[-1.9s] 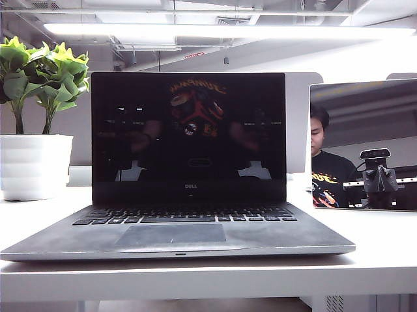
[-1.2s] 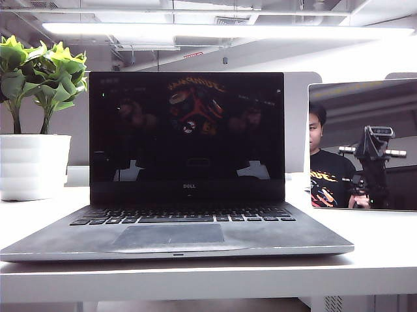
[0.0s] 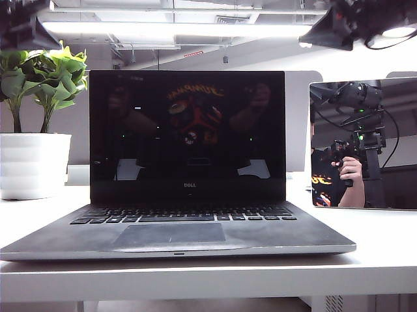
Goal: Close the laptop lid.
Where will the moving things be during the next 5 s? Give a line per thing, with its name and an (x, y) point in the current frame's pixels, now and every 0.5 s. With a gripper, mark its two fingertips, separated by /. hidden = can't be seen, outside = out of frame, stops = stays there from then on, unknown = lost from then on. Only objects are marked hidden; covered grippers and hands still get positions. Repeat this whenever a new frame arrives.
silver Dell laptop: (182, 169) (182, 169) (182, 169) (182, 168) (182, 165) (182, 163) (182, 162) (181, 162) (181, 164) (181, 168) (180, 178)
robot's left gripper: (56, 43)/(56, 43) (73, 82)/(73, 82) (86, 83)/(86, 83) (88, 81)/(88, 81) (88, 77)/(88, 77) (88, 66)/(88, 66) (86, 55)/(86, 55) (85, 54)/(85, 54) (133, 49)/(133, 49) (137, 59)/(137, 59) (131, 103)/(131, 103)
robot's right gripper: (299, 38)/(299, 38) (280, 72)/(280, 72) (278, 80)/(278, 80) (276, 81)/(276, 81) (274, 82)/(274, 82) (269, 79)/(269, 79) (269, 88)/(269, 88) (265, 85)/(265, 85) (246, 88)/(246, 88) (245, 96)/(245, 96) (249, 107)/(249, 107)

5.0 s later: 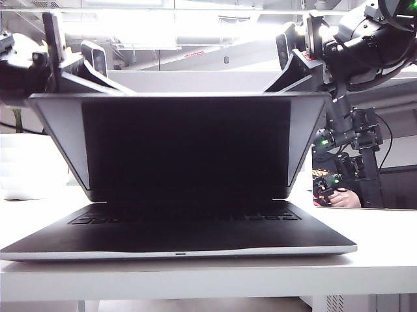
silver Dell laptop: (180, 175) (179, 197) (180, 213) (180, 229) stops
robot's left gripper: (132, 97)/(132, 97) (114, 141)/(114, 141) (105, 166)/(105, 166) (100, 175)/(100, 175) (88, 89)/(88, 89) outside outside outside outside outside outside
robot's right gripper: (249, 106)/(249, 106) (259, 147)/(259, 147) (276, 187)/(276, 187) (284, 211)/(284, 211) (255, 45)/(255, 45) outside outside stops

